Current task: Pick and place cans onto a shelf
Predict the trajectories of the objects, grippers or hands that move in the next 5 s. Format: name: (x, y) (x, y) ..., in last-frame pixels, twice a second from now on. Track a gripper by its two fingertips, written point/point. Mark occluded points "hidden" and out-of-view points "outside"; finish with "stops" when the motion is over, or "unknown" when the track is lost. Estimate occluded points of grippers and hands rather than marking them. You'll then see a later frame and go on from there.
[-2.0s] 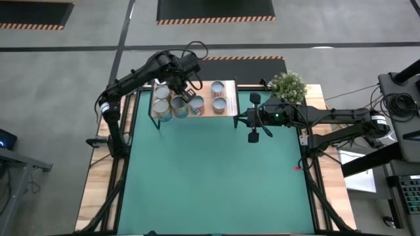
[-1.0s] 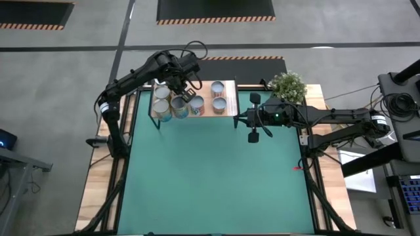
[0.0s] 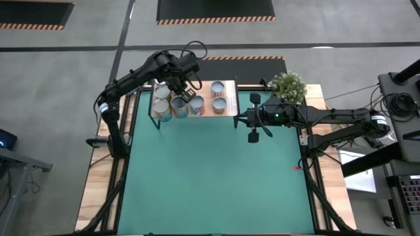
robot's left gripper: (179, 90)/(179, 90) (178, 90)/(178, 90) (177, 90)/(177, 90) (193, 101)/(193, 101) (175, 132)/(175, 132) (166, 126)/(166, 126) (164, 118)/(164, 118) (162, 115)/(162, 115) (167, 116)/(167, 116) (182, 133)/(182, 133) (168, 130)/(168, 130)

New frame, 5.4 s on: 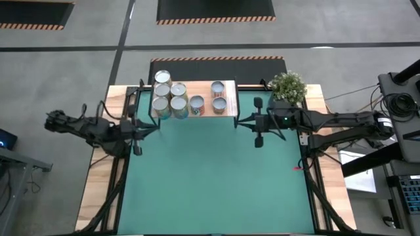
robot's left gripper: (160, 127)/(160, 127) (155, 125)/(155, 125) (154, 125)/(154, 125) (153, 126)/(153, 126) (150, 124)/(150, 124) (151, 125)/(151, 125) (156, 129)/(156, 129) (160, 133)/(160, 133) (163, 136)/(163, 136) stops
robot's right gripper: (235, 123)/(235, 123) (246, 125)/(246, 125) (256, 126)/(256, 126) (262, 128)/(262, 127) (268, 126)/(268, 126) (269, 127)/(269, 127) (266, 129)/(266, 129) stops

